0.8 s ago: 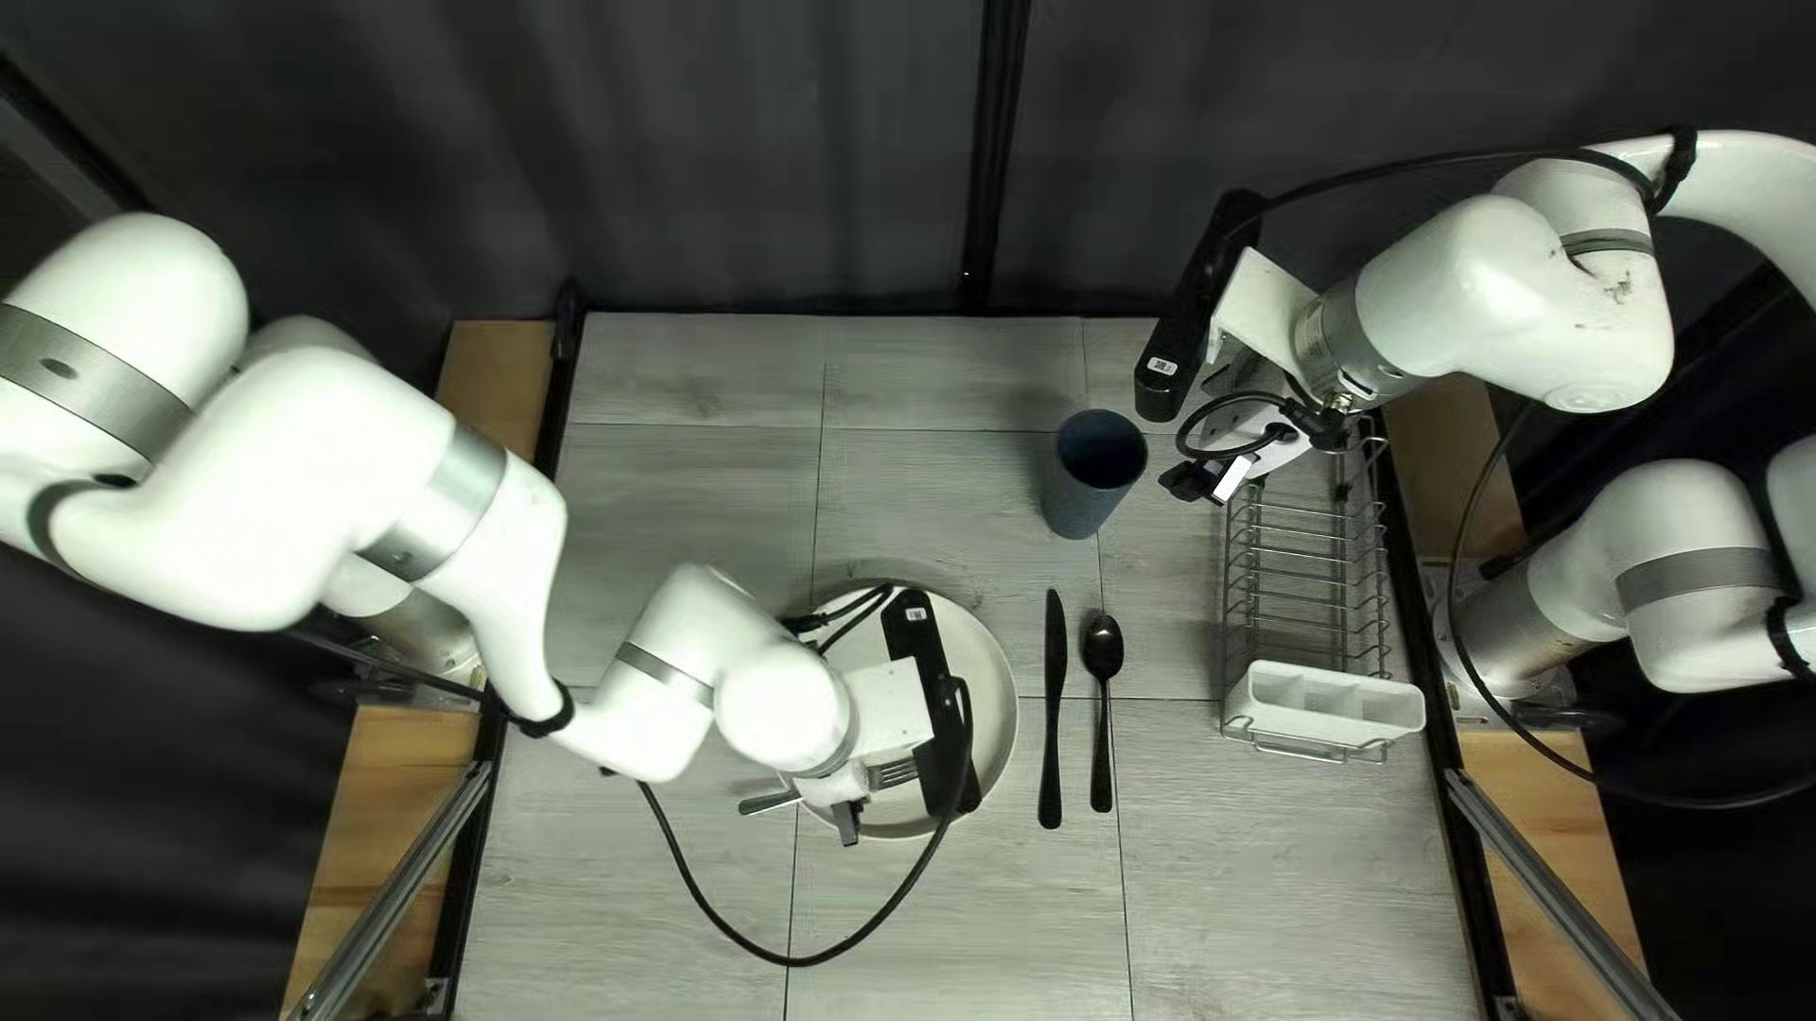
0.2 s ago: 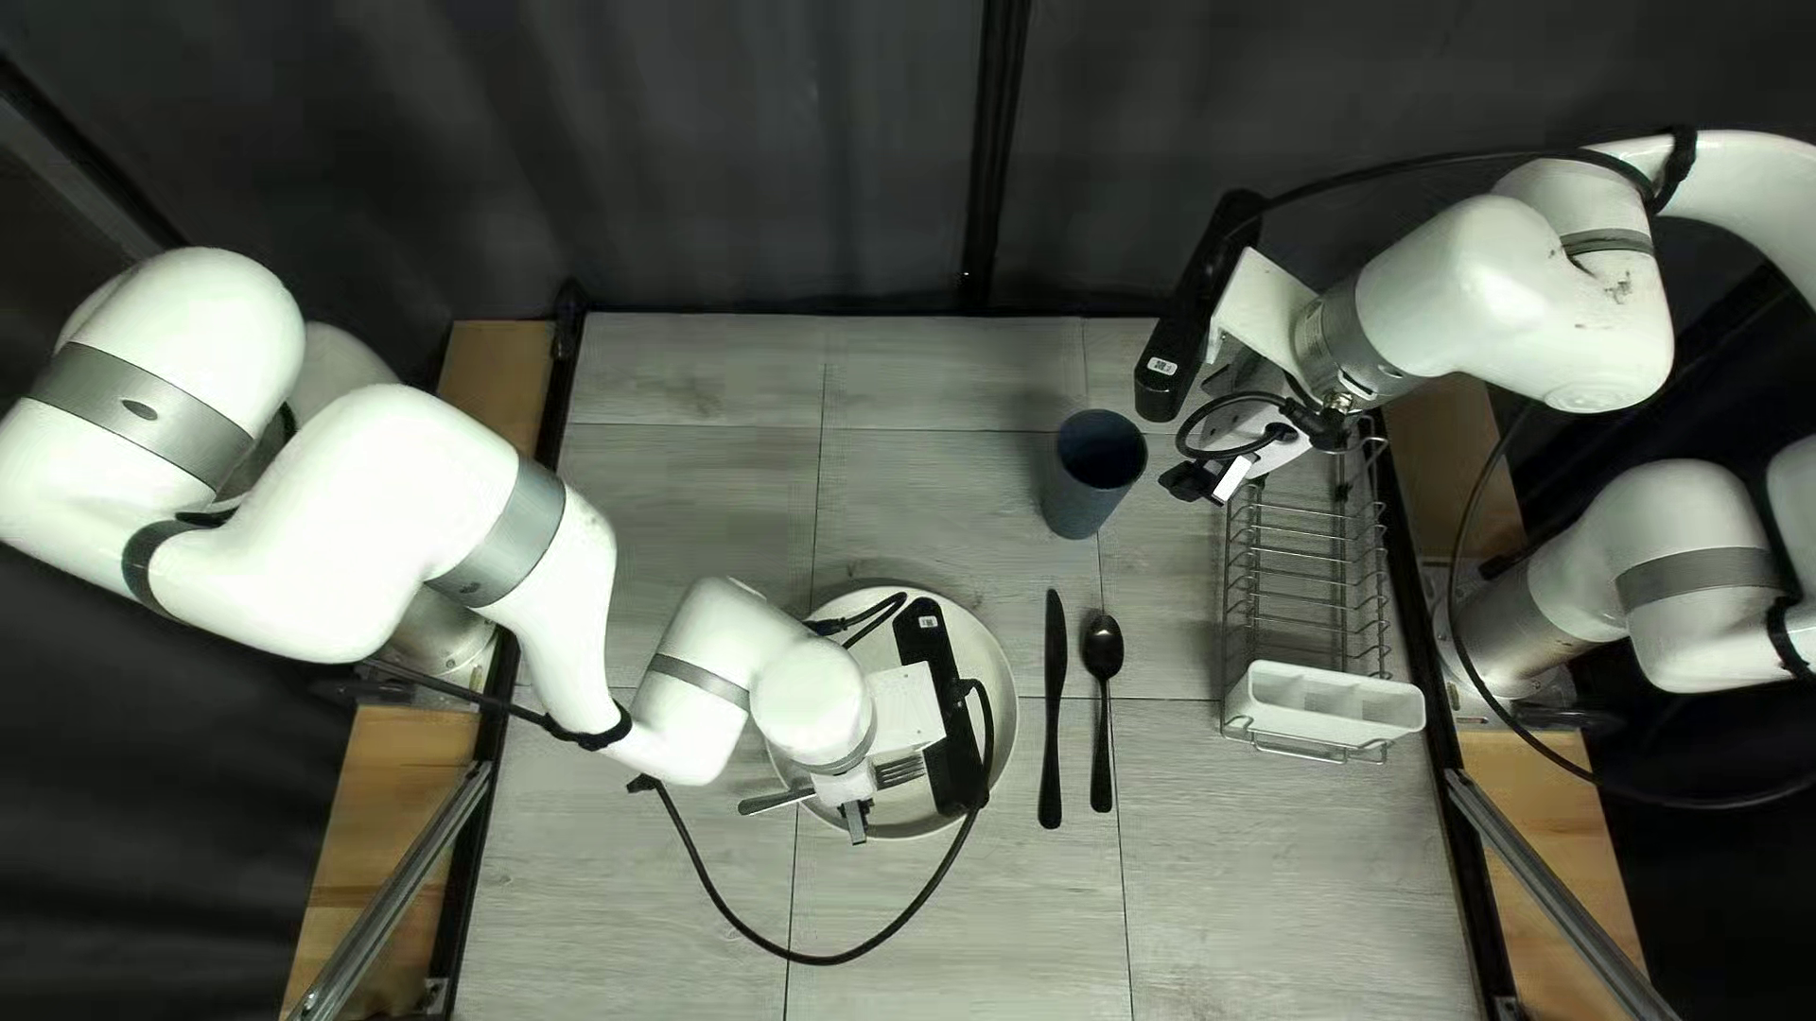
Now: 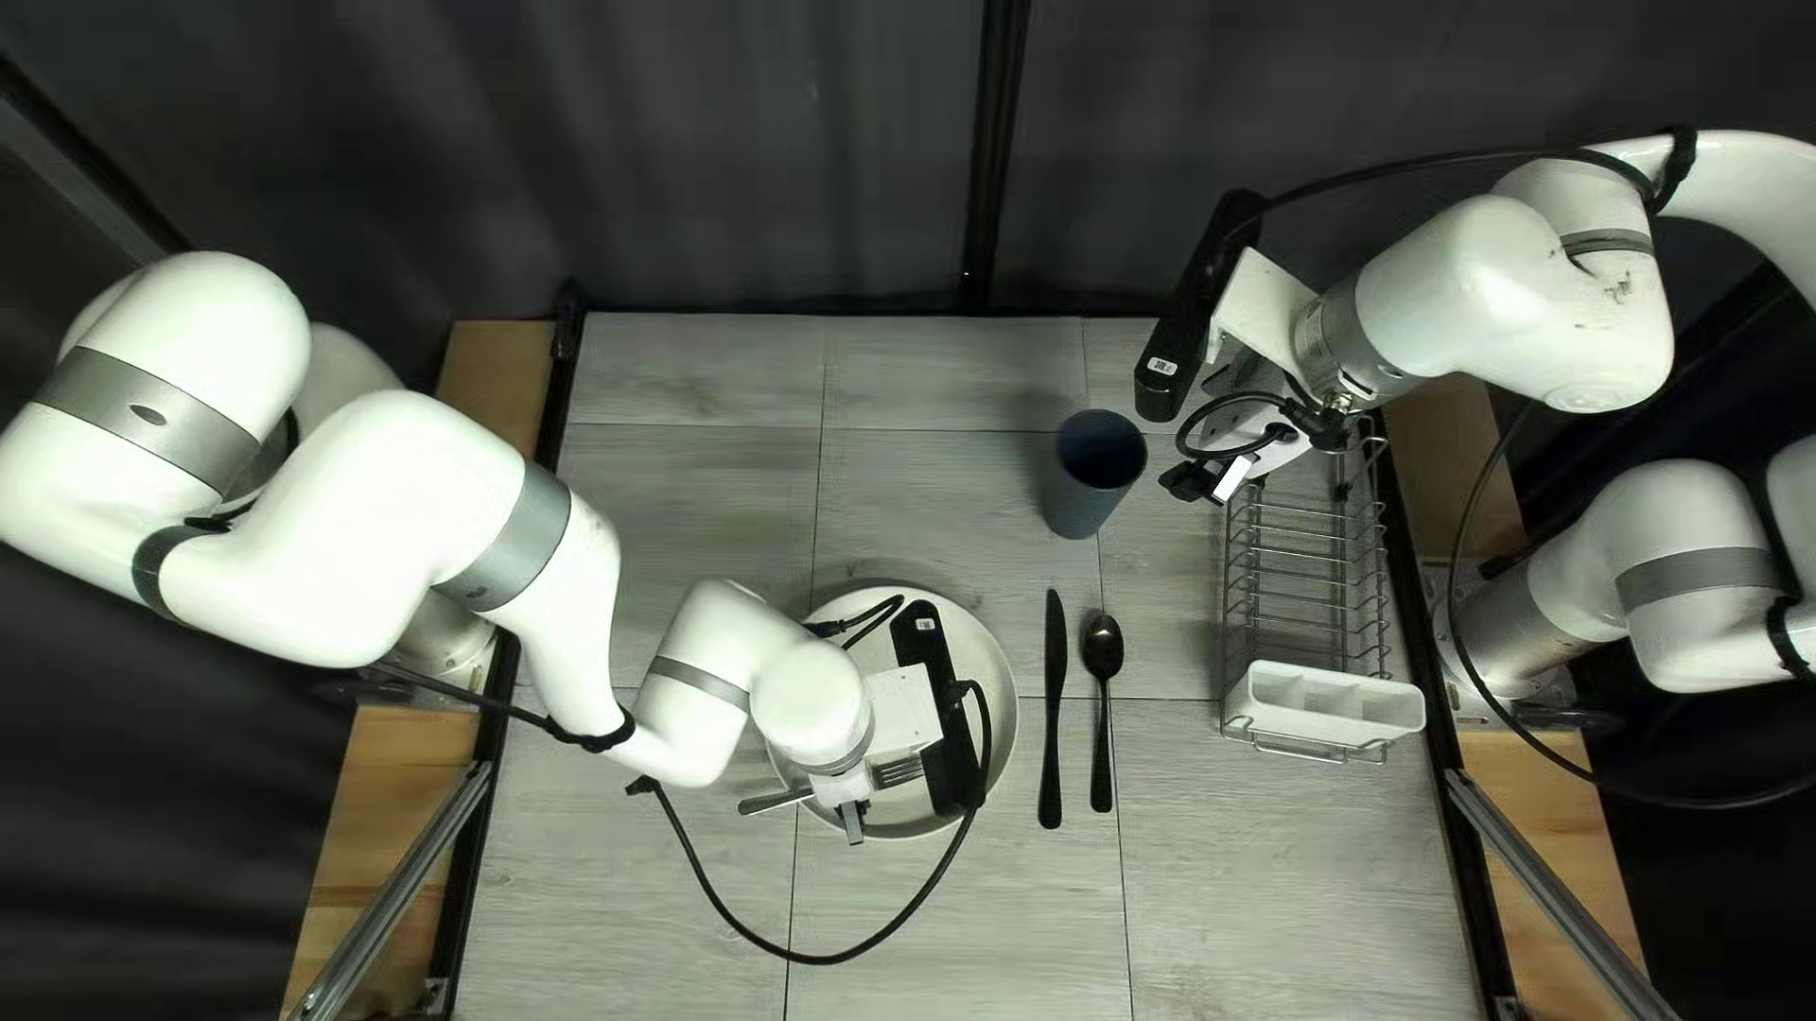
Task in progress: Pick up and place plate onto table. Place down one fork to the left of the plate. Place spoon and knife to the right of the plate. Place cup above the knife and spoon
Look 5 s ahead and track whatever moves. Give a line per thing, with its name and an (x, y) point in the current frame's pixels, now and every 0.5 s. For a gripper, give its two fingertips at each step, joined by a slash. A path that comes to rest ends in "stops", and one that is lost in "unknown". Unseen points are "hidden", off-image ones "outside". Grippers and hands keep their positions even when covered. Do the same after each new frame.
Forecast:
gray fork: (831, 786) (831, 786) (831, 769) (796, 727) (747, 696) (708, 678) (706, 656) (708, 664) (709, 678) stops
left gripper: (857, 839)/(834, 740) (849, 842)/(829, 743) (837, 777)/(834, 760) (805, 734)/(801, 717) (759, 697)/(748, 684) (719, 676)/(703, 669) (715, 653)/(698, 650) (717, 661)/(700, 659) (720, 676)/(703, 673) (715, 676)/(698, 673) (739, 675)/(671, 670)

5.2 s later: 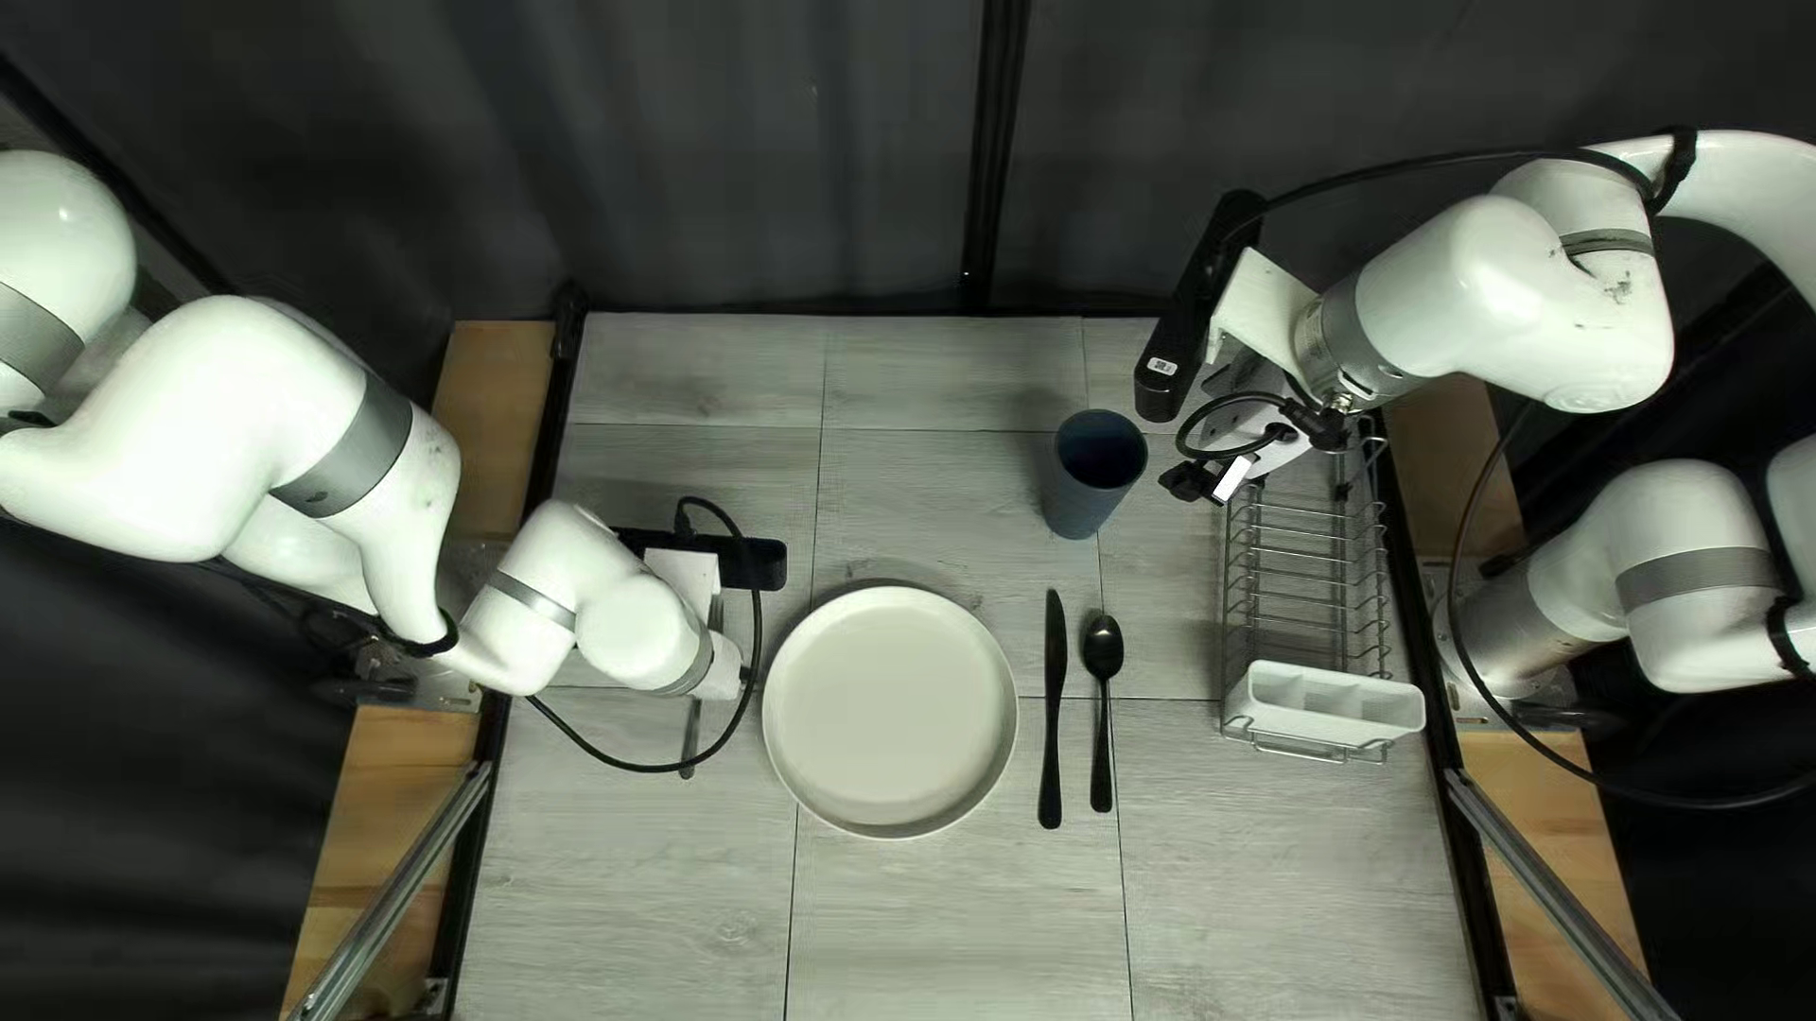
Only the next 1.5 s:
left gripper: (752, 675)/(658, 669) (767, 657)/(660, 645) (743, 625)/(652, 604) (701, 591)/(641, 564)

